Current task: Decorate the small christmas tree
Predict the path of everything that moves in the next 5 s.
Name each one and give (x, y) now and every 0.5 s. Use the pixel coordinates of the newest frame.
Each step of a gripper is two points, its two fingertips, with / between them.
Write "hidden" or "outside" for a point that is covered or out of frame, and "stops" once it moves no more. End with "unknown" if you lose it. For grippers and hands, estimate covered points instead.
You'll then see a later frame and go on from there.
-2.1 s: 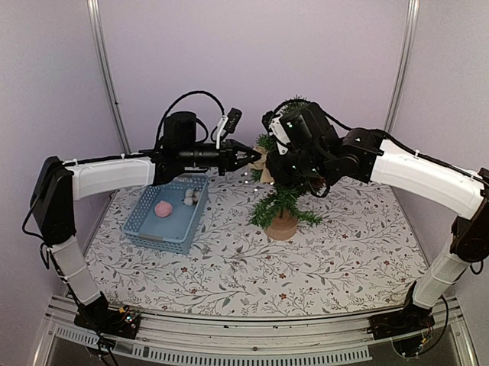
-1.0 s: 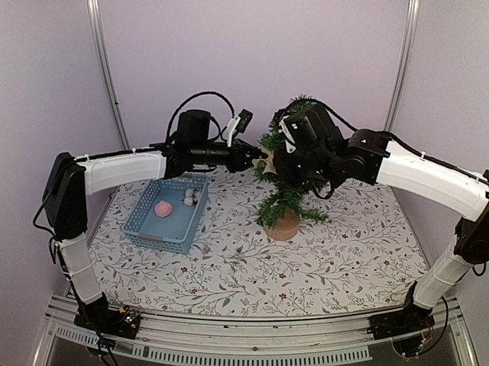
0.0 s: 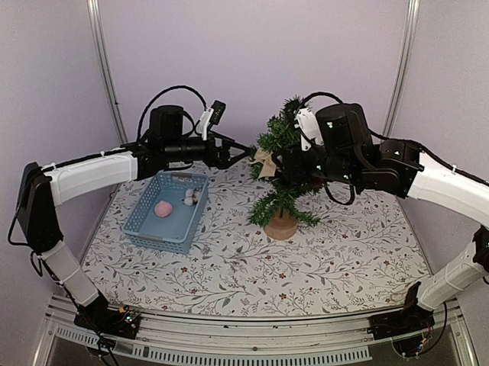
beige ribbon bow: (267, 163) (267, 163) (267, 163) (267, 163) (267, 163) (267, 163) (267, 163) (275, 164) (284, 164) stops
shiny red bauble: (315, 178) (315, 178) (315, 178) (315, 178) (315, 178) (315, 178) (314, 176) (316, 164) (314, 154) stops
robot's left gripper: (233, 143)/(249, 151) (215, 147)/(230, 149) (219, 168)/(236, 165) (246, 194)/(260, 191) (258, 204)/(268, 202) (264, 206)/(271, 203) (262, 214)/(268, 212) (258, 218)/(264, 216) (259, 225)/(264, 223) (247, 208)/(252, 206) (254, 198)/(259, 195)
robot's right gripper: (273, 157)/(289, 152) (315, 153)/(332, 154) (344, 204)/(355, 213) (332, 225)/(339, 235) (320, 228)/(324, 236) (305, 219)/(309, 226) (296, 216)/(299, 221) (292, 209)/(294, 212) (286, 200)/(289, 204) (301, 192)/(304, 198) (297, 216)/(300, 221)

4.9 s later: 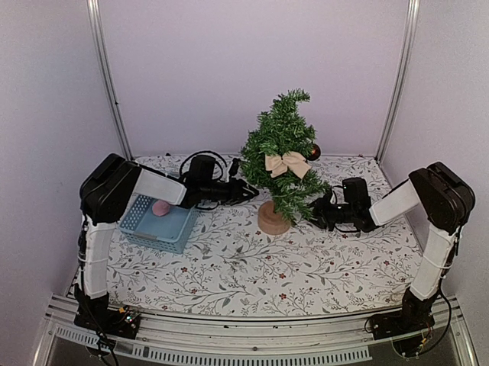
beige ribbon bow: (287, 164) (287, 164) (295, 162) (305, 160) (308, 159) (309, 159) (309, 156) (309, 150) (309, 143) (307, 143) (305, 146)
shiny red bauble: (313, 152) (313, 152) (307, 146) hidden hidden hidden hidden hidden (255, 146) (254, 148) (252, 148)
robot's left gripper: (253, 196)/(257, 193) (259, 204)/(263, 202) (257, 213)/(260, 211) (258, 219)/(261, 217) (257, 213)/(260, 211) (258, 199)/(261, 197) (261, 203)/(264, 201) (256, 213)/(259, 211) (263, 222)/(265, 220) (259, 220)/(263, 217) (235, 203)/(241, 199)
robot's right gripper: (300, 210)/(304, 216) (294, 214)/(296, 219) (291, 212)/(292, 214) (292, 206)/(293, 209) (308, 202)/(309, 207) (301, 212)/(303, 217) (291, 219)/(292, 224) (291, 211)/(292, 216) (292, 204)/(293, 209) (292, 208)/(293, 212) (289, 210)/(291, 215)

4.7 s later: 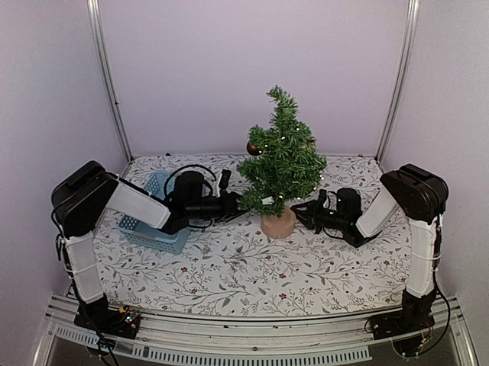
small christmas tree: (281, 164) (275, 167) (268, 170) stops
beige ribbon bow: (307, 144) (303, 147) (299, 151) stops
shiny red bauble: (254, 148) (249, 149) (246, 149) (244, 149) (244, 149) (244, 149) (244, 149) (244, 149) hidden hidden hidden
pink pompom ornament: hidden (160, 207) (160, 207) (160, 207) (160, 208) (163, 203) (176, 176) (196, 155) (226, 148) (237, 144) (238, 144)
robot's left gripper: (248, 208)/(253, 204) (204, 182)/(210, 177) (155, 192)/(166, 187) (151, 201)/(165, 198) (156, 211)/(169, 211) (161, 203)/(168, 203) (185, 171)/(189, 172) (208, 158)/(206, 160) (244, 149)/(241, 153) (249, 146)/(245, 150) (249, 146)/(246, 149)
robot's right gripper: (292, 209)/(293, 213) (287, 212)/(288, 217) (281, 216)/(283, 221) (291, 201)/(293, 206) (298, 191)/(302, 198) (305, 172)/(311, 178) (317, 153)/(325, 153) (303, 168)/(305, 156) (272, 188)/(271, 168) (259, 186)/(259, 171) (258, 180)/(258, 169)

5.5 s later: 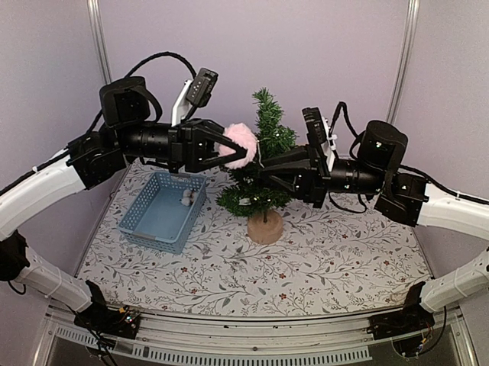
pink pompom ornament: (238, 146) (235, 146) (231, 139) (230, 130) (233, 136) (233, 143) (232, 154) (234, 158) (237, 164) stops
robot's left gripper: (248, 147)/(246, 151) (246, 145)/(243, 149) (239, 139)/(239, 142) (233, 127)/(236, 129) (236, 137)/(241, 138) (236, 144)/(241, 145) (236, 155)/(240, 156) (239, 160)/(243, 161) (242, 167)/(246, 168) stops
robot's right gripper: (259, 174)/(259, 167) (261, 175)/(262, 170) (262, 165)/(262, 165) (260, 132)/(260, 132) (263, 142)/(263, 142) (263, 154)/(263, 154) (266, 152)/(266, 152) (265, 158)/(265, 158) (258, 157)/(258, 157) (243, 152)/(243, 152) (238, 141)/(238, 141)

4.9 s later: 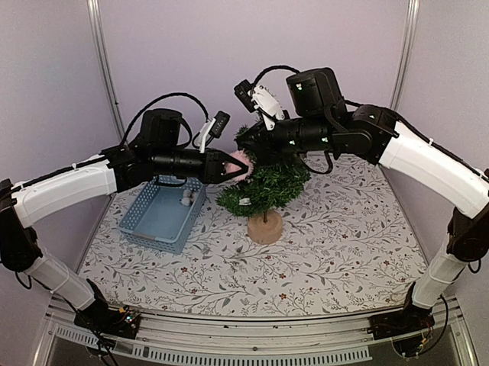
pink pompom ornament: (238, 165) (238, 165) (238, 166) (238, 170) (238, 171) (236, 173) (232, 178) (233, 176) (235, 173) (237, 174) (238, 176)
robot's left gripper: (243, 168)/(247, 169) (243, 168)/(247, 169) (243, 168)/(247, 169) (242, 172)/(246, 174) (241, 174)/(245, 175) (239, 176)/(243, 177) (235, 180)/(239, 182) (237, 176)/(241, 177) (237, 177)/(243, 179) (228, 179)/(242, 184) (184, 174)/(199, 176)
robot's right gripper: (238, 142)/(238, 142) (238, 143)/(238, 143) (245, 138)/(245, 138) (248, 144)/(248, 144) (254, 139)/(254, 139) (259, 145)/(259, 145) (263, 144)/(263, 144) (263, 150)/(263, 150) (261, 150)/(261, 150) (264, 149)/(264, 149) (267, 147)/(269, 146)

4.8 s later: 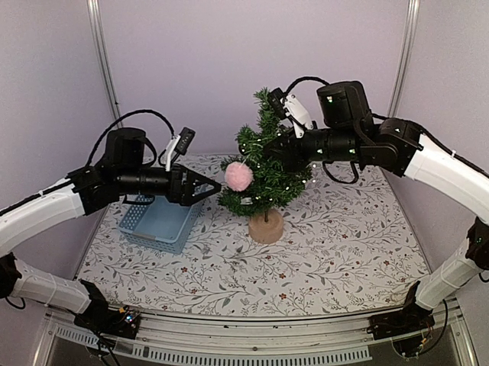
white cotton ornament: hidden (189, 197) (189, 197) (189, 197) (189, 197) (184, 183) (179, 166) (198, 165) (221, 180) (234, 189) (240, 192)
robot's left gripper: (206, 180)/(220, 187) (168, 177)/(182, 173) (173, 193)/(183, 191) (180, 200)/(187, 198) (184, 201)/(190, 200) (181, 195)/(181, 195) (173, 172)/(173, 172) (194, 167)/(194, 167) (214, 186)/(214, 186) (230, 193)/(230, 193) (230, 194)/(235, 195)
robot's right gripper: (266, 148)/(266, 148) (270, 149)/(279, 142) (294, 142)/(305, 137) (304, 142)/(314, 138) (305, 143)/(316, 140) (303, 146)/(314, 142) (305, 144)/(316, 142) stops

